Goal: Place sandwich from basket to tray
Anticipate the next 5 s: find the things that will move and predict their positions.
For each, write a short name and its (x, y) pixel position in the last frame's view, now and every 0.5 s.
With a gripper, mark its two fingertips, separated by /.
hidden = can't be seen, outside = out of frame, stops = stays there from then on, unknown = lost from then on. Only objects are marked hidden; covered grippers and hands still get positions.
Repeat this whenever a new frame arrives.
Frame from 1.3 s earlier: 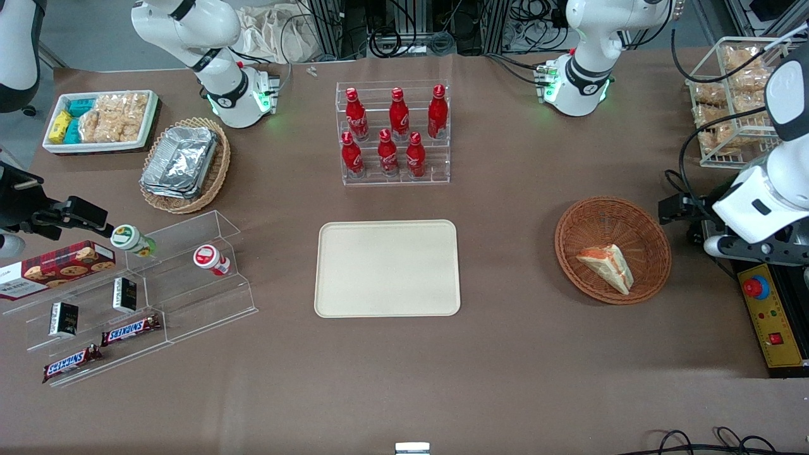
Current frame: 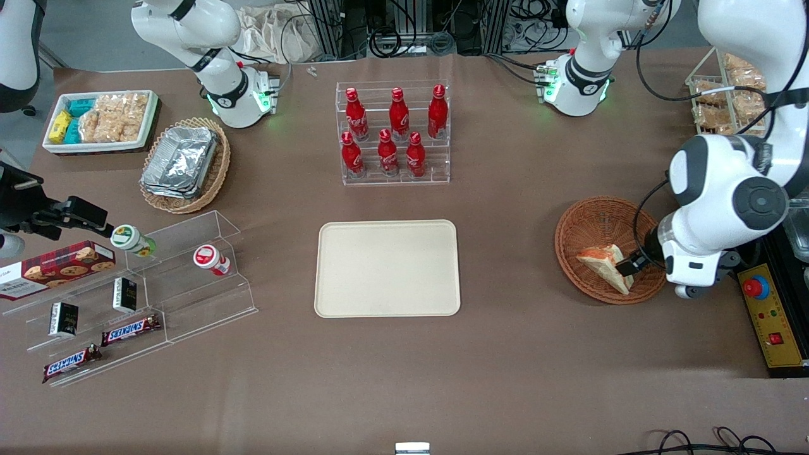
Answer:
triangular wrapped sandwich: (608, 268) (608, 268) (608, 268) (608, 266) (606, 256) (604, 246) (490, 248) hidden hidden hidden (444, 268)
right gripper: (624, 262)/(618, 270) (616, 262)/(608, 273) (610, 263)/(600, 275) (613, 260)/(603, 273) (613, 248)/(603, 261) (613, 236)/(603, 249) (482, 235)/(473, 245) (450, 267)/(435, 267) (464, 269)/(449, 269) (478, 271)/(462, 272) (492, 273)/(475, 274)

